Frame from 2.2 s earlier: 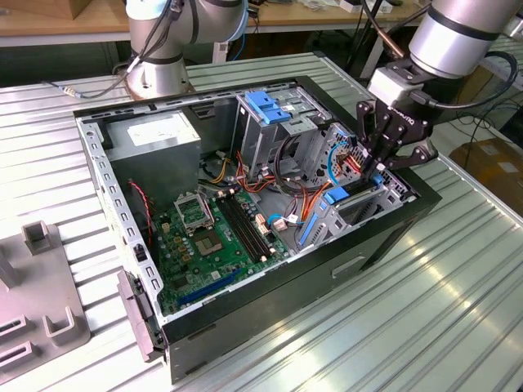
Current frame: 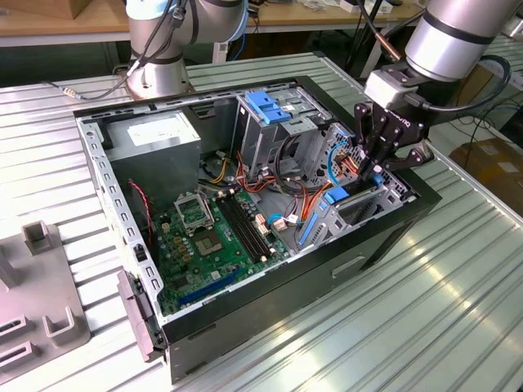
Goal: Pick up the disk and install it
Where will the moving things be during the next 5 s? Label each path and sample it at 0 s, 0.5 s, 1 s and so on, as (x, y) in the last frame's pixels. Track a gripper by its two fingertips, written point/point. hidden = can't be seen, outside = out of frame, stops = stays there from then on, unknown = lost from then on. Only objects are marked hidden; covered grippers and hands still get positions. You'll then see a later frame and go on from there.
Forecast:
gripper: (366, 171)/(369, 174) (366, 171)/(369, 175) (365, 172)/(368, 175) (364, 174)/(367, 177) (364, 175)/(367, 178) (365, 167)/(372, 173) (369, 168)/(371, 170) (370, 169)/(370, 169) (370, 169)/(370, 169) (370, 169)/(370, 169) (373, 164)/(373, 164)

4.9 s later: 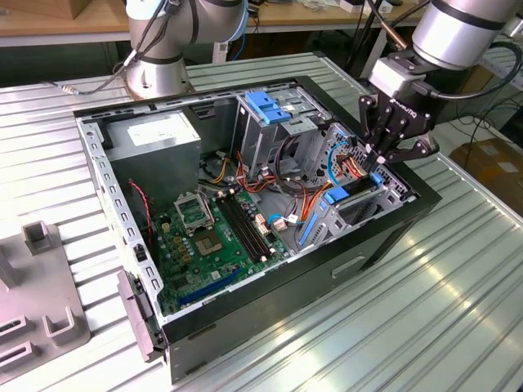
gripper: (372, 165)/(372, 166) (374, 158)/(374, 158) (373, 153)/(373, 153) (371, 141)/(371, 141) (364, 132)/(364, 132) (355, 124)/(355, 124) (348, 118)/(348, 118) (349, 120)/(349, 120) (354, 127)/(354, 127) (354, 130)/(362, 134) (358, 133)/(366, 136)

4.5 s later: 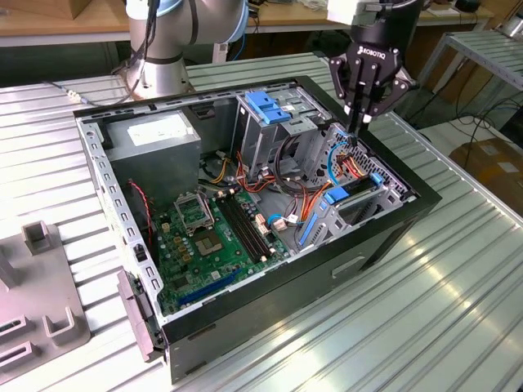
gripper: (354, 130)/(362, 134) (358, 133)/(366, 136) (354, 135)/(361, 138) (353, 131)/(360, 134) (355, 131)/(363, 133) (350, 134)/(357, 136) (348, 138)/(355, 141) (350, 139)/(355, 141) (352, 141)/(355, 142) (359, 150)/(362, 151) (359, 157)/(363, 159)

